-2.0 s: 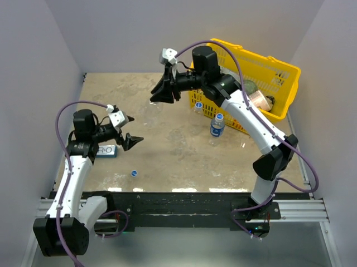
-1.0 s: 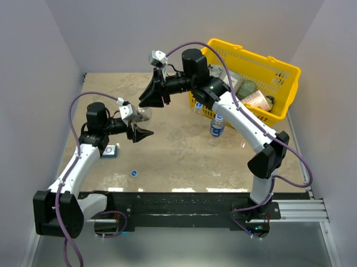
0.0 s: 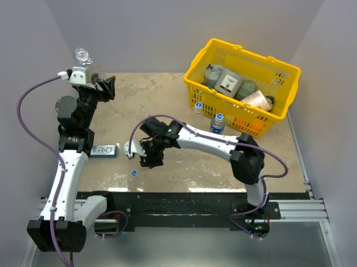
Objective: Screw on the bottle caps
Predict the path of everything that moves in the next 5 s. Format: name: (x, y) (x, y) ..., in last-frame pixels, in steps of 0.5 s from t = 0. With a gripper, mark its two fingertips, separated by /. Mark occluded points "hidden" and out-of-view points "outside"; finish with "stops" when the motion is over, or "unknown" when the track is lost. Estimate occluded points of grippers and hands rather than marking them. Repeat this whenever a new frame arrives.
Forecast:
clear plastic bottle: (92, 72) (82, 71) (80, 71) (82, 73) (84, 74) (85, 75) (88, 75) (115, 83) (147, 108) (158, 126) (166, 140)
robot's left gripper: (98, 74)/(114, 76) (86, 71)/(102, 71) (87, 73)/(104, 73) (90, 74)/(106, 75) (92, 76)/(108, 76) (93, 78)/(109, 78) (94, 78)/(109, 78) (108, 82)/(122, 86) (153, 110)/(158, 122) (172, 134)/(173, 148) (172, 136)/(173, 150)
robot's right gripper: (150, 166)/(146, 155) (137, 173)/(130, 164) (137, 179)/(130, 171) (136, 177)/(130, 170) (136, 176)/(131, 170) (137, 177)/(131, 171) (135, 178)/(131, 173) (149, 175)/(145, 171) (187, 125)/(185, 117) (184, 134)/(181, 126) (179, 143)/(175, 136)

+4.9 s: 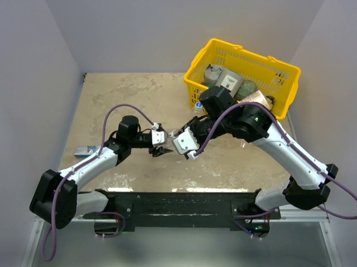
clear plastic bottle: (166, 140) (166, 140) (165, 140) (166, 137) (162, 130) (161, 131) (158, 134) (162, 142) (168, 149) stops
blue and white bottle cap: hidden hidden hidden hidden (171, 117) (169, 120) (165, 121) (173, 133) (182, 146) (184, 149) (184, 148)
robot's left gripper: (172, 137)/(173, 150) (172, 136)/(173, 150) (172, 135)/(173, 149) (171, 131)/(173, 145) (164, 124)/(170, 136) (158, 125)/(166, 135) (158, 126)/(168, 135) (168, 137)/(174, 149) (176, 144)/(178, 157) stops
robot's right gripper: (179, 142)/(175, 135) (179, 141)/(175, 134) (179, 138)/(175, 132) (178, 136)/(175, 130) (174, 123)/(174, 115) (170, 123)/(172, 117) (165, 131)/(173, 113) (191, 139)/(187, 117) (192, 145)/(181, 135) (189, 152)/(179, 147) (190, 151)/(182, 147)

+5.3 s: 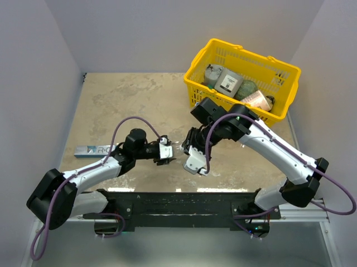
clear plastic bottle: (170, 150) (165, 138) (159, 127) (158, 125) (160, 130) (163, 139) (167, 147) (170, 148) (172, 148) (172, 147) (168, 141)
blue and white bottle cap: (184, 147) (178, 134) (171, 121) (171, 119) (172, 124) (173, 130) (179, 138) (183, 141) (185, 143) (185, 143) (179, 133)
robot's left gripper: (175, 144)/(176, 158) (156, 130)/(164, 140) (144, 119)/(152, 128) (144, 113)/(151, 123) (151, 122)/(158, 132) (163, 133)/(171, 144) (173, 147)/(177, 159) (180, 145)/(181, 159) (181, 145)/(182, 159) (180, 145)/(181, 158) (163, 133)/(171, 143)
robot's right gripper: (189, 150)/(183, 147) (177, 126)/(178, 121) (172, 123)/(174, 121) (173, 120)/(176, 118) (174, 128)/(178, 124) (173, 132)/(181, 115) (200, 149)/(192, 125) (193, 147)/(181, 136) (192, 145)/(183, 138) (191, 145)/(186, 141) (178, 130)/(177, 125)

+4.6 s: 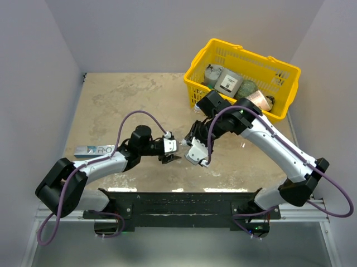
clear plastic bottle: (172, 147) (167, 140) (163, 133) (164, 130) (171, 144) (172, 146) (170, 139) (165, 129) (157, 123) (159, 127) (164, 133)
blue and white bottle cap: (185, 142) (178, 132) (172, 122) (174, 120) (183, 138) (184, 142) hidden hidden (167, 114) (172, 120) (179, 128)
robot's left gripper: (180, 143)/(181, 156) (161, 132)/(169, 142) (156, 126)/(166, 134) (165, 127)/(173, 138) (175, 142)/(178, 154) (177, 141)/(179, 154) (176, 140)/(178, 153) (154, 124)/(163, 133) (140, 116)/(150, 124) (161, 124)/(165, 137) (168, 134)/(168, 147)
robot's right gripper: (191, 144)/(186, 140) (177, 129)/(178, 124) (173, 130)/(179, 119) (195, 130)/(193, 106) (197, 146)/(184, 134) (191, 145)/(181, 138) (189, 143)/(183, 139) (175, 122)/(176, 116) (169, 110)/(176, 103) (195, 140)/(189, 122) (188, 136)/(180, 125)

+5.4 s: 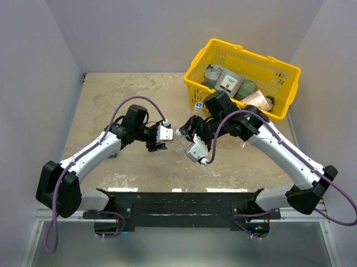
clear plastic bottle: (165, 135) (165, 133) (162, 124) (163, 127) (173, 134) (177, 142) (178, 142) (177, 140) (168, 127) (164, 117) (168, 111)
blue and white bottle cap: (180, 132) (179, 130) (174, 116) (178, 122) (187, 131) (192, 140) (193, 141) (191, 139) (180, 120) (172, 108) hidden
robot's left gripper: (168, 135)/(168, 148) (168, 135)/(167, 148) (151, 123)/(159, 134) (145, 116)/(152, 126) (164, 128)/(169, 141) (174, 138)/(175, 152) (175, 137)/(176, 151) (177, 138)/(177, 151) (163, 124)/(171, 135) (155, 113)/(166, 122) (148, 126)/(164, 140)
robot's right gripper: (187, 138)/(180, 131) (184, 136)/(180, 132) (177, 120)/(179, 116) (176, 121)/(178, 119) (198, 134)/(194, 110) (200, 142)/(192, 133) (200, 144)/(192, 137) (193, 142)/(191, 139) (177, 122)/(177, 116) (172, 108)/(175, 105) (171, 100)/(174, 95)

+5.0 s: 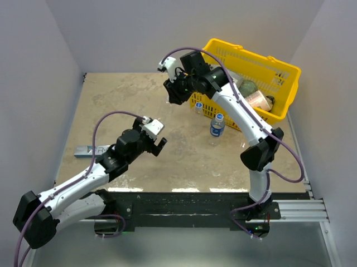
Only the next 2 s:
clear plastic bottle: (168, 110) (175, 118) stops
robot's right gripper: (171, 100)/(175, 96) (176, 106)/(179, 102) (176, 107)/(179, 103) (172, 111)/(182, 97) (172, 110)/(182, 96)

